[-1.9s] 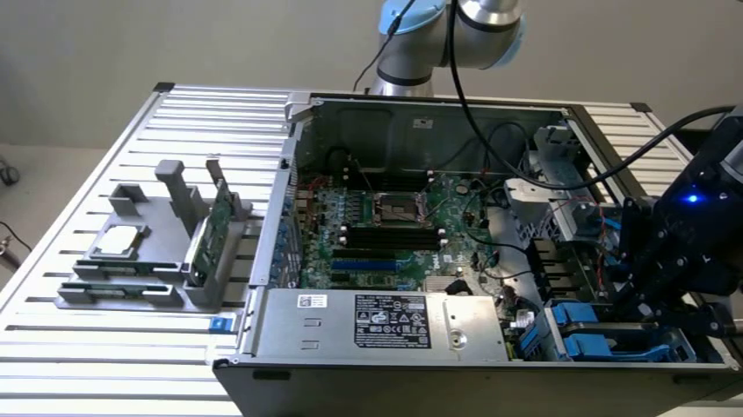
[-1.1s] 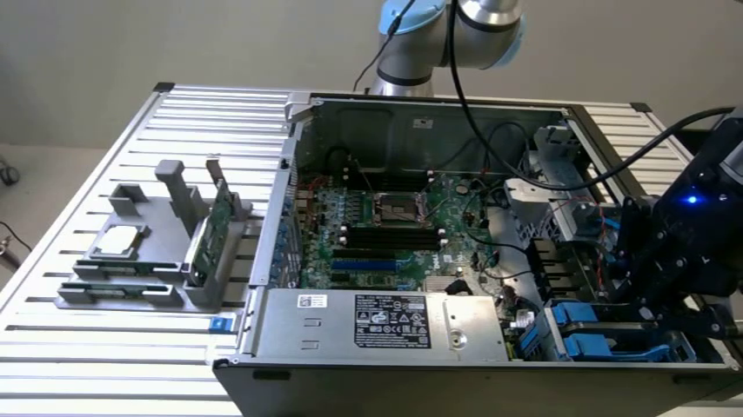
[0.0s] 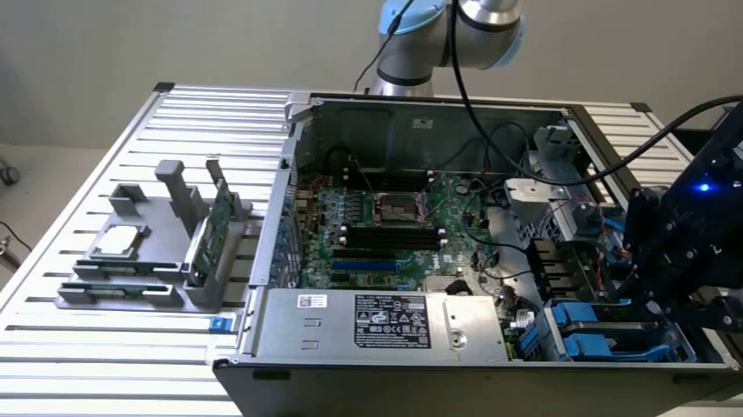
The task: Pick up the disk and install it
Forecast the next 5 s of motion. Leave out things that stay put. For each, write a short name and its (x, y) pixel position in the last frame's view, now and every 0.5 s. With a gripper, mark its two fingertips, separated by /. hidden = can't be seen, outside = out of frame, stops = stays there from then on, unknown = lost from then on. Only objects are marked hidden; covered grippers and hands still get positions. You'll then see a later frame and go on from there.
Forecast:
gripper: (630, 316)/(623, 301) (633, 315)/(625, 300) (636, 318)/(627, 303) (639, 320)/(631, 304) (643, 320)/(634, 305) (645, 320)/(637, 305) (646, 321)/(637, 305) stops

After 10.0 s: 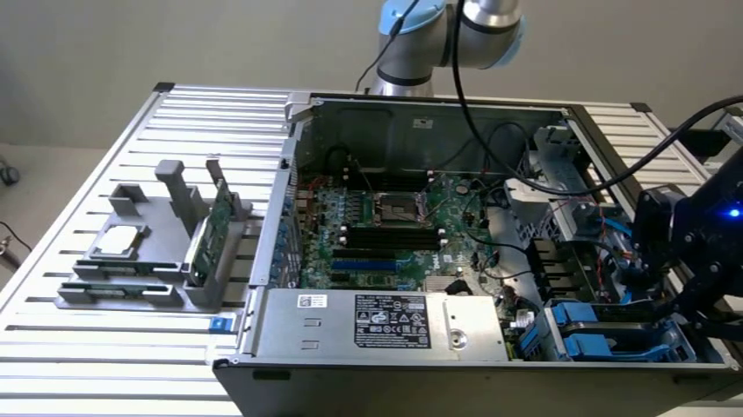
gripper: (651, 320)/(633, 294) (653, 325)/(635, 298) (650, 326)/(632, 299) (651, 325)/(632, 298) (647, 321)/(633, 302) (644, 317)/(636, 305) (643, 314)/(638, 307) (647, 310)/(642, 304) (638, 305)/(633, 299) stops

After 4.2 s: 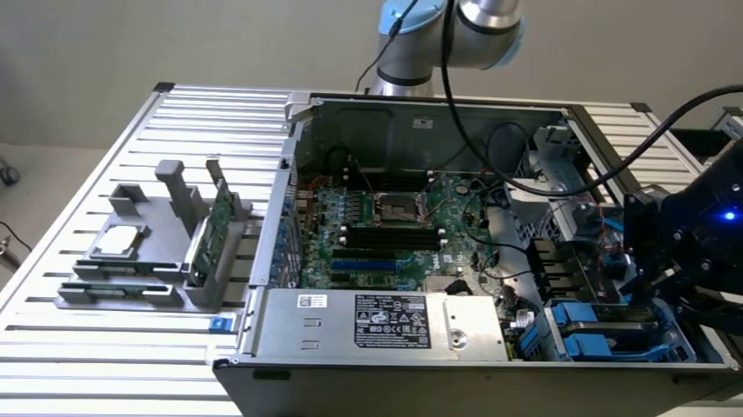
gripper: (633, 304)/(629, 298) (630, 305)/(626, 298) (632, 306)/(628, 300) (626, 308)/(622, 301) (614, 308)/(611, 301) (616, 309)/(612, 302) (620, 312)/(617, 305) stops

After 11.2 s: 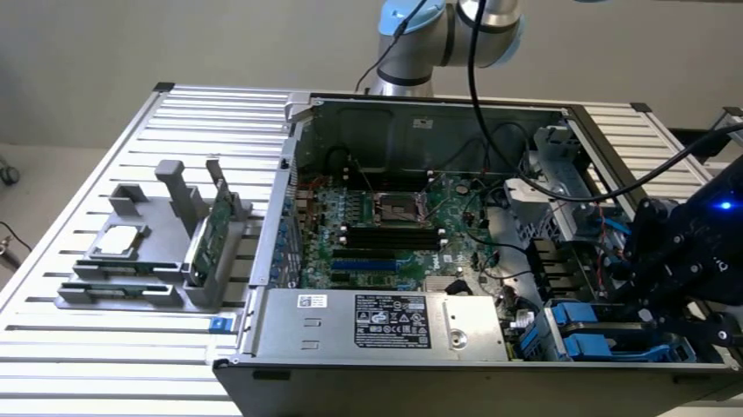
gripper: (620, 317)/(616, 309) (626, 321)/(617, 300) (622, 318)/(613, 297) (609, 317)/(601, 296) (604, 315)/(596, 294) (604, 315)/(596, 294) (604, 315)/(596, 294) (604, 314)/(596, 293) (614, 305)/(606, 284) (612, 297)/(604, 276) (612, 284)/(604, 264)

